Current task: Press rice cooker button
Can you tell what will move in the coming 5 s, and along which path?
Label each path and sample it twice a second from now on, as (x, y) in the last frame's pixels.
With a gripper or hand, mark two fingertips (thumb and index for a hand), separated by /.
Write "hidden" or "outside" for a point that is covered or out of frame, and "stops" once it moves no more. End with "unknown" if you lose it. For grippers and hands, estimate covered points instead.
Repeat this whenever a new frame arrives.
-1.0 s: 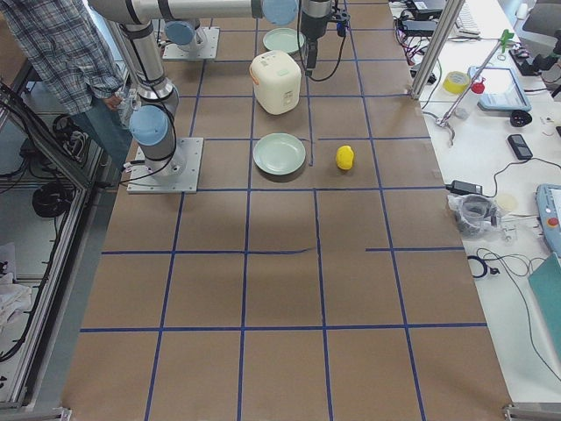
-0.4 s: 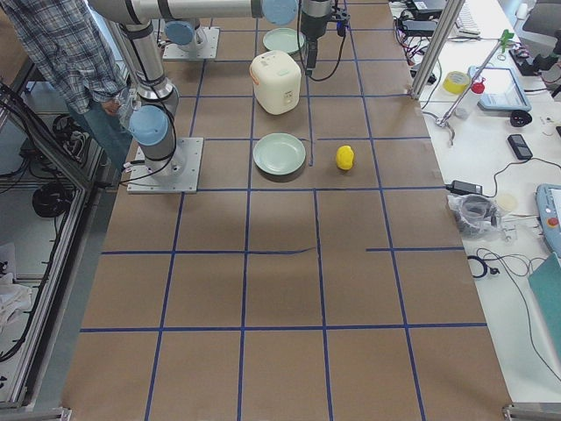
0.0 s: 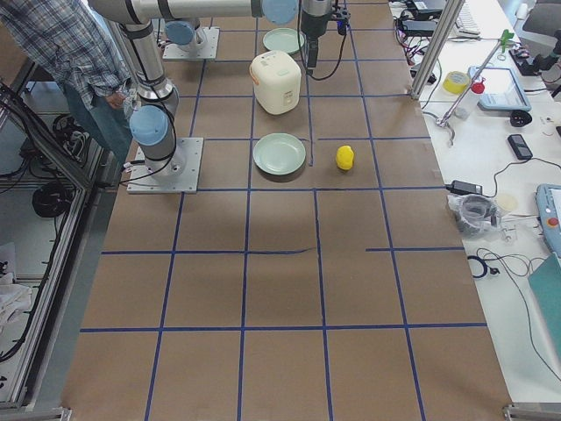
robot gripper: (310, 74)/(310, 72) (311, 74)/(311, 72) (312, 72)/(312, 70) (311, 67)/(311, 66) (304, 59)/(304, 57) (296, 57)/(296, 56) (291, 61)/(291, 59) (287, 67)/(287, 65) stops
human hand: (122, 99)/(119, 107) (121, 98)/(118, 105) (120, 98)/(117, 106) (120, 102)/(117, 109) (99, 120)/(97, 128) (29, 107)/(26, 114) (18, 164)/(13, 173) (25, 244)/(18, 254) outside outside outside

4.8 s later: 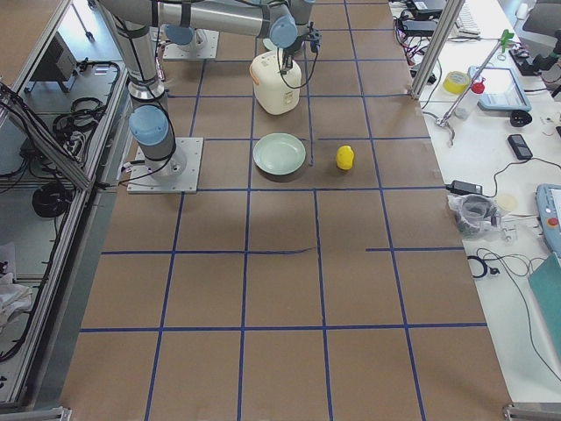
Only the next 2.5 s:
cream rice cooker: (275, 82) (274, 75) (273, 68) stops
robot gripper: (284, 73)/(284, 71) (295, 61)/(295, 60) (307, 51)/(307, 49) (312, 58)/(312, 56) (312, 67)/(312, 65) (312, 76)/(312, 75)

